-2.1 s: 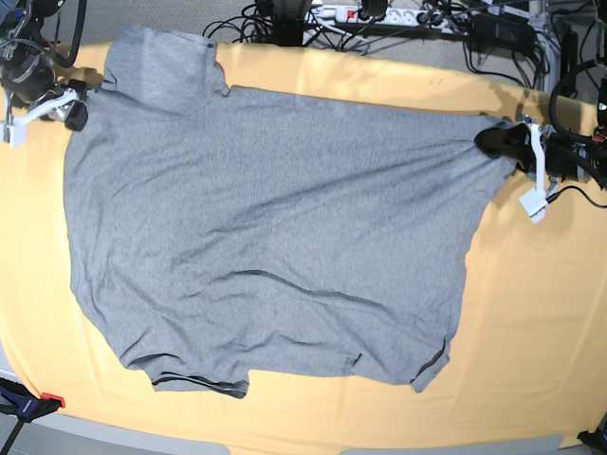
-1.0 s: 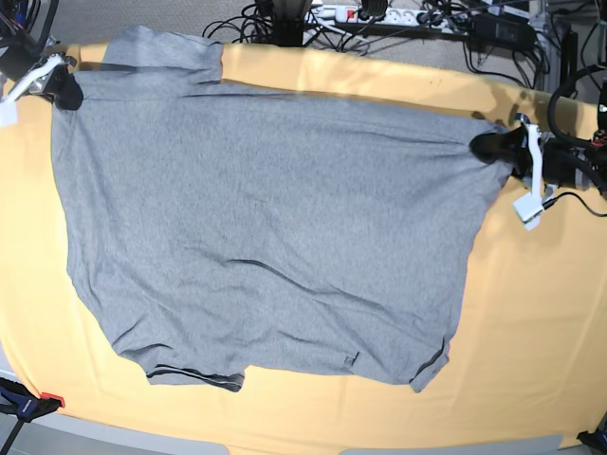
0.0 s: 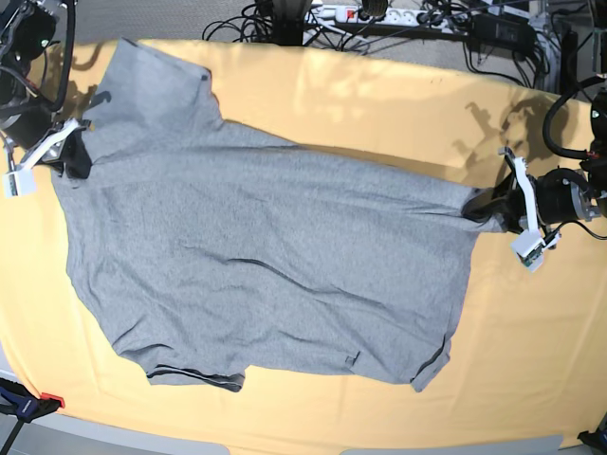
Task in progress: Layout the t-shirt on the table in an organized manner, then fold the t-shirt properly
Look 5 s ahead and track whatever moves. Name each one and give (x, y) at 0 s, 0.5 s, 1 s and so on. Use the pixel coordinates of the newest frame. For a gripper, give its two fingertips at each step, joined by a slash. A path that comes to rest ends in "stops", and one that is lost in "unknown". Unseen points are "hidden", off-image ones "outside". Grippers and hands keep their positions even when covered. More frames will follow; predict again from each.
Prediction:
grey t-shirt: (258, 243) (256, 253) (254, 264) (254, 264) (253, 264) (253, 264) (253, 264) (253, 264) (253, 264) (254, 265) (260, 272)
robot's left gripper: (472, 220)/(471, 219) (466, 249)/(465, 248) (484, 273)/(470, 262) (496, 274)/(466, 252) stops
robot's right gripper: (85, 182)/(82, 183) (71, 212)/(68, 212) (88, 229)/(72, 230) (90, 224)/(77, 231) (118, 154)/(100, 168) (135, 126)/(112, 135) (134, 128)/(131, 129) (121, 152)/(120, 152) (118, 150)/(99, 147) (142, 135)/(140, 135) (126, 220)/(125, 220)

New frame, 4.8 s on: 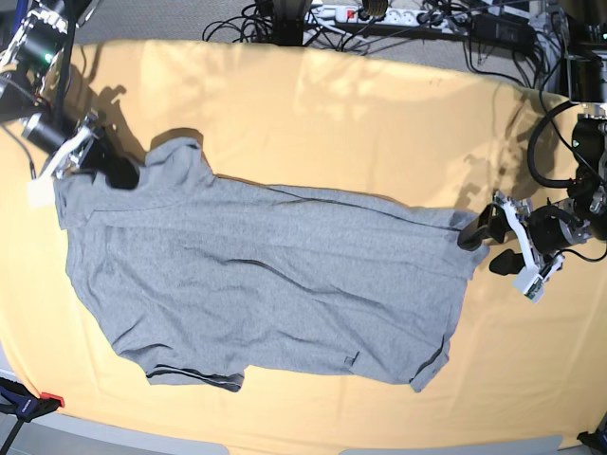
robot's left gripper: (495, 271)/(465, 249) (492, 272)/(462, 251) (492, 272)/(462, 251) (492, 272)/(462, 251) (492, 273)/(463, 251) (502, 276)/(471, 256) (507, 279)/(476, 260) (507, 279)/(476, 260) (537, 266)/(503, 268) (506, 227)/(476, 233) (468, 238)/(439, 238)
robot's right gripper: (130, 189)/(129, 190) (153, 265)/(152, 266) (157, 292)/(155, 293) (129, 305)/(127, 305) (134, 329)/(98, 332) (73, 264)/(46, 256) (69, 196)/(49, 185) (92, 205)/(83, 197) (82, 199)/(72, 193) (81, 199)/(71, 193) (71, 201)/(61, 195)

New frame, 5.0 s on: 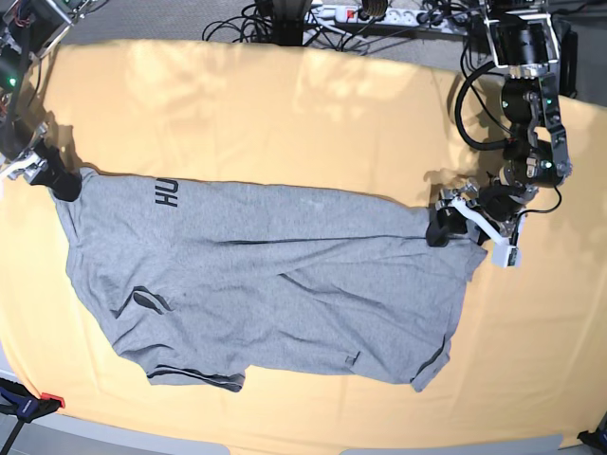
grey t-shirt: (264, 277) (264, 277) (264, 277) (266, 276) (274, 273) (276, 273) (276, 273) (276, 273) (275, 275) (267, 283) (267, 266)
robot's left gripper: (469, 238)/(437, 238) (476, 233)/(449, 232) (482, 222)/(447, 223) (480, 212)/(447, 209) (500, 209)/(497, 209) (500, 209)/(497, 209) (499, 209)/(497, 209) (499, 209)/(497, 209) (493, 210)/(491, 210) (506, 267)/(504, 266) (507, 250)/(505, 249)
robot's right gripper: (72, 200)/(62, 195) (63, 203)/(53, 198) (63, 203)/(53, 198) (63, 203)/(53, 198) (69, 204)/(61, 200) (101, 194)/(93, 193) (92, 188)/(85, 186) (111, 195)/(94, 191) (107, 187)/(105, 187) (71, 194)/(69, 194) (63, 193)/(61, 193)

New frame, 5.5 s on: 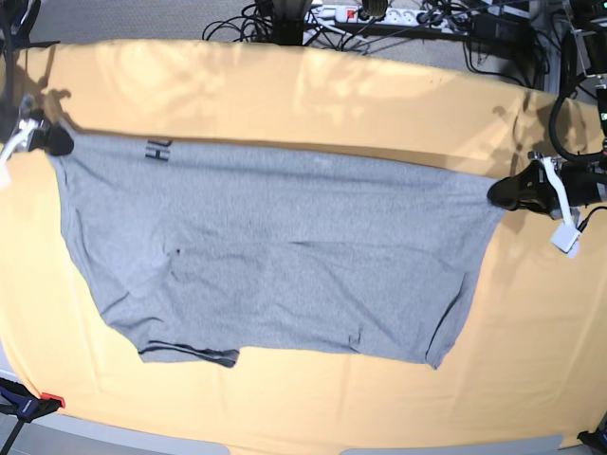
grey t-shirt: (267, 248) (268, 222) (270, 207) (269, 198) (267, 188) (266, 183) stops
robot's left gripper: (497, 202)/(496, 201) (502, 168)/(501, 167) (516, 158)/(514, 157) (513, 157)/(512, 156) (500, 136)/(499, 135) (497, 124)/(496, 122) (521, 138)/(503, 125) (588, 251)/(566, 240) (586, 284)/(559, 288) (546, 323)/(516, 326) (509, 316)/(480, 323)
robot's right gripper: (69, 154)/(67, 154) (76, 111)/(74, 112) (74, 100)/(73, 100) (79, 75)/(77, 77) (70, 75)/(68, 76) (69, 72)/(67, 73) (54, 83)/(32, 92) (11, 114)/outside stops

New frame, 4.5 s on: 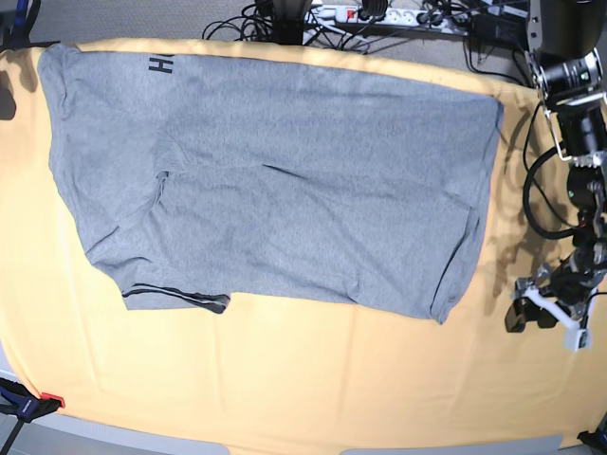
grey t-shirt: (265, 179) (265, 179) (265, 179) (265, 179) (265, 179) (265, 179) (265, 179) (265, 181) (268, 192) (270, 202) (271, 214)
robot's left gripper: (546, 323)/(516, 326) (509, 316)/(480, 323) (461, 300)/(445, 302) (454, 301)/(453, 301) (457, 300)/(455, 300) (456, 299)/(455, 300) (456, 300)/(454, 300) (456, 300)/(454, 300) (456, 301)/(455, 301) (466, 341)/(464, 341) (466, 341)/(464, 341)
robot's right gripper: (10, 118)/outside (11, 117)/outside (14, 119)/outside (64, 200)/(41, 207) (87, 285)/(62, 276) (111, 301)/(94, 287) (156, 283)/(137, 279) (134, 275)/(115, 272) (117, 288)/(115, 287) (118, 303)/(116, 302) (100, 326)/(98, 326)

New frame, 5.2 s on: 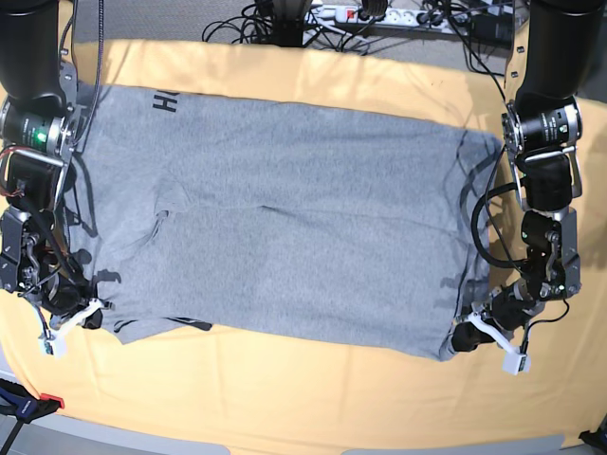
grey t-shirt: (271, 219) (272, 242) (270, 235) (271, 229) (273, 217) (270, 218) (271, 211) (264, 202) stops
robot's left gripper: (467, 346)/(466, 346) (465, 353)/(464, 353) (447, 327)/(446, 327) (451, 319)/(451, 319) (491, 316)/(490, 316) (489, 316)/(489, 316) (485, 311)/(485, 311) (485, 267)/(485, 267) (484, 247)/(473, 249) (491, 253)/(476, 255) (491, 253)/(476, 255)
robot's right gripper: (99, 331)/(97, 331) (106, 349)/(103, 348) (122, 320)/(120, 320) (122, 287)/(120, 288) (101, 295)/(98, 295) (85, 302)/(83, 302) (81, 286)/(79, 286) (86, 261)/(84, 262) (95, 255)/(74, 260) (101, 293)/(78, 296) (131, 277)/(110, 279)

